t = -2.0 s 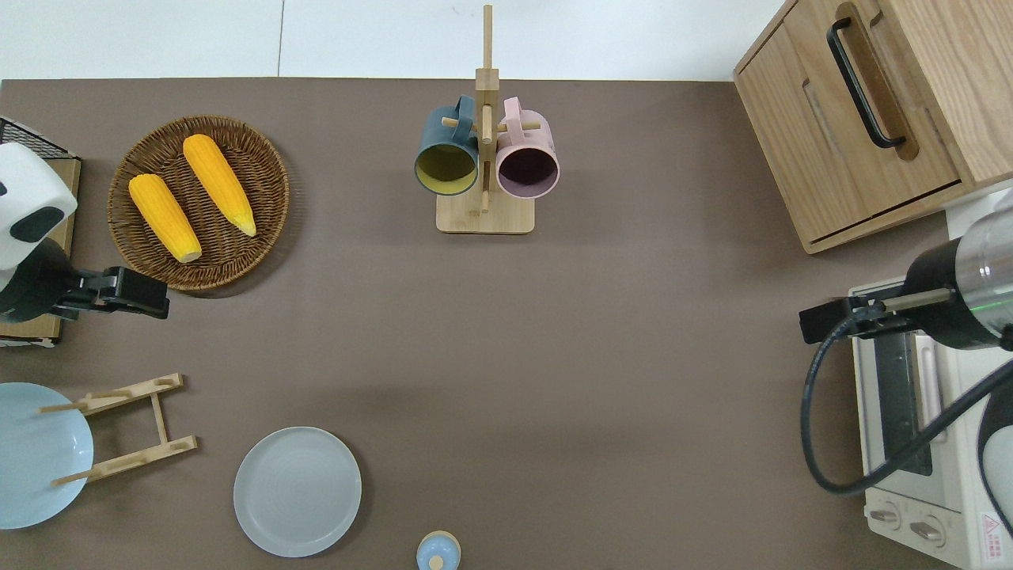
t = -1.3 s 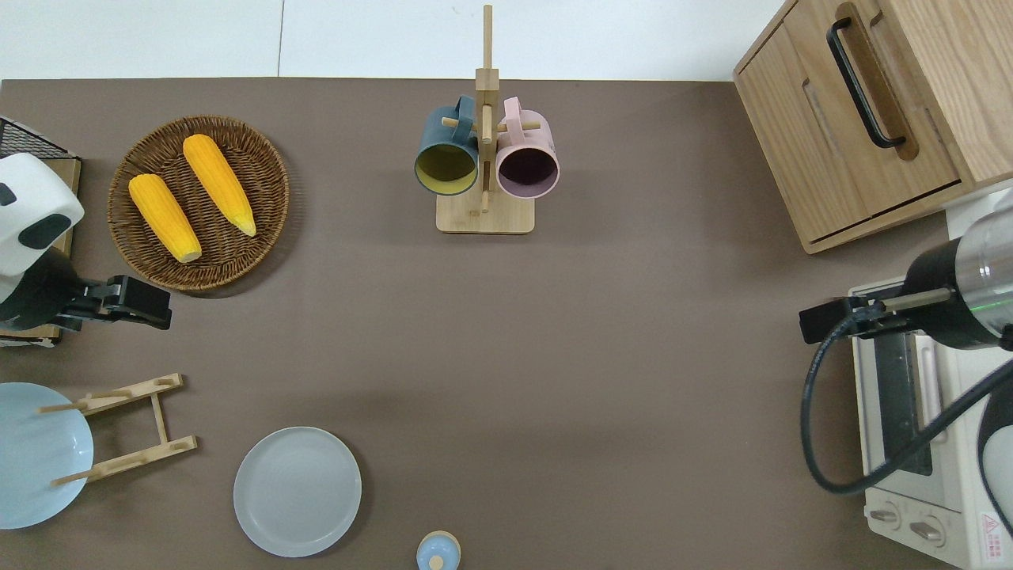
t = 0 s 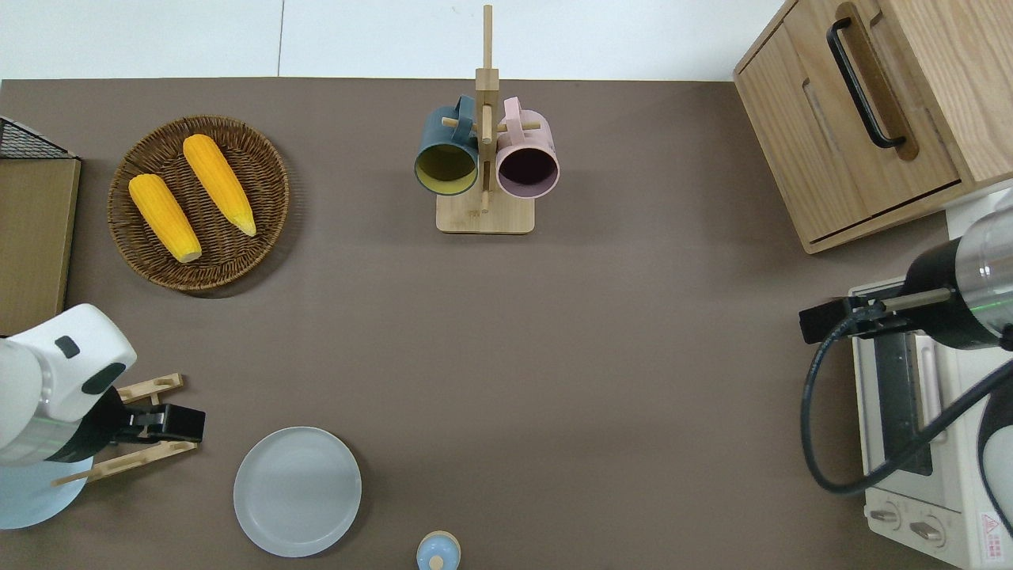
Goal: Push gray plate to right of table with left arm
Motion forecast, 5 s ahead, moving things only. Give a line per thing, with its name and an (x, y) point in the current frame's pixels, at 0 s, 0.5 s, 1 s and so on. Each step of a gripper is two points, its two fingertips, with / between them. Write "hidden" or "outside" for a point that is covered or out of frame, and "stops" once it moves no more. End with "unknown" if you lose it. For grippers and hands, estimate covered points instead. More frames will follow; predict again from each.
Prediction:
gray plate: (298, 491) (298, 491) (298, 491) (298, 491) (298, 491) (298, 491) (301, 482) (308, 461) (333, 449) (372, 444) (413, 439)
robot's left gripper: (199, 434)/(121, 439) (222, 489)/(150, 493) (248, 486)/(181, 489) (254, 471)/(190, 467) (268, 452)/(208, 445) (276, 448)/(219, 439) (270, 445)/(236, 439) (256, 440)/(252, 439) (278, 438)/(276, 438) (318, 436)/(316, 436) (354, 434)/(351, 434)

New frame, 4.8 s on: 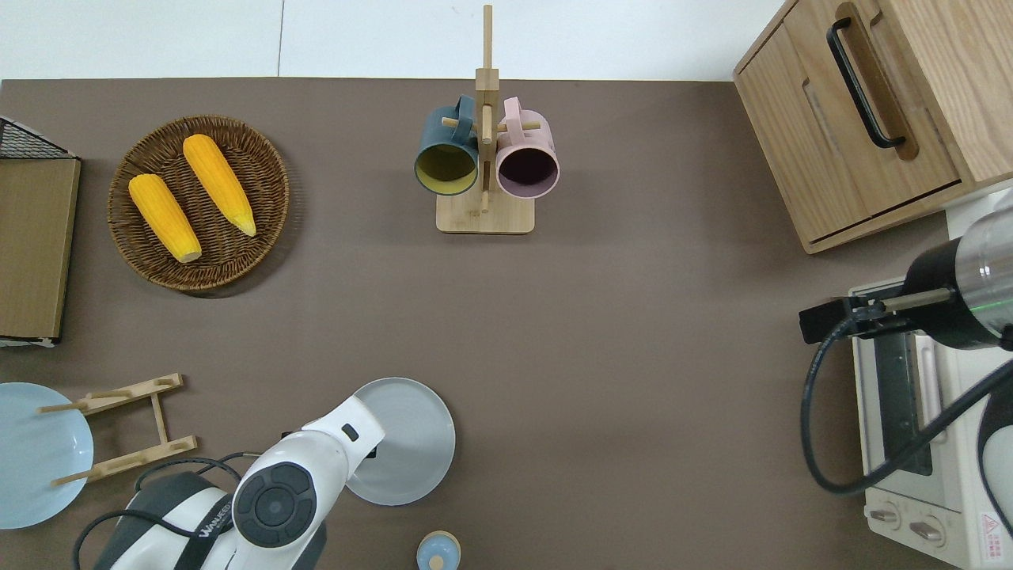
gray plate: (396, 442) (438, 435) (484, 429) (524, 427) (557, 426) (578, 421) (605, 418) (618, 418) (631, 418) stops
robot's left gripper: (340, 435)/(338, 435) (381, 430)/(378, 430) (426, 429)/(424, 429) (469, 431)/(466, 431) (500, 432)/(498, 432) (522, 428)/(520, 428) (549, 426)/(546, 427) (567, 424)/(565, 425) (578, 427)/(573, 428) (601, 424)/(551, 433) (596, 401)/(541, 414)

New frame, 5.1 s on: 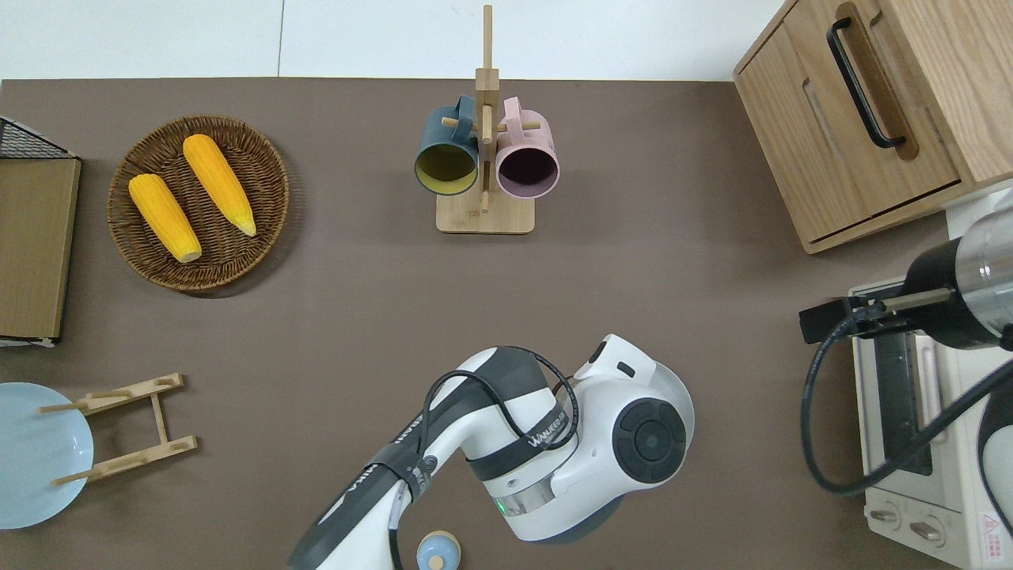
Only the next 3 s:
robot's left gripper: (585, 391)/(529, 404) (528, 336)/(461, 349) (378, 291)/(297, 296) (210, 280)/(119, 281) (177, 300)/(90, 305) (153, 322)/(68, 324) (145, 299)/(64, 296)

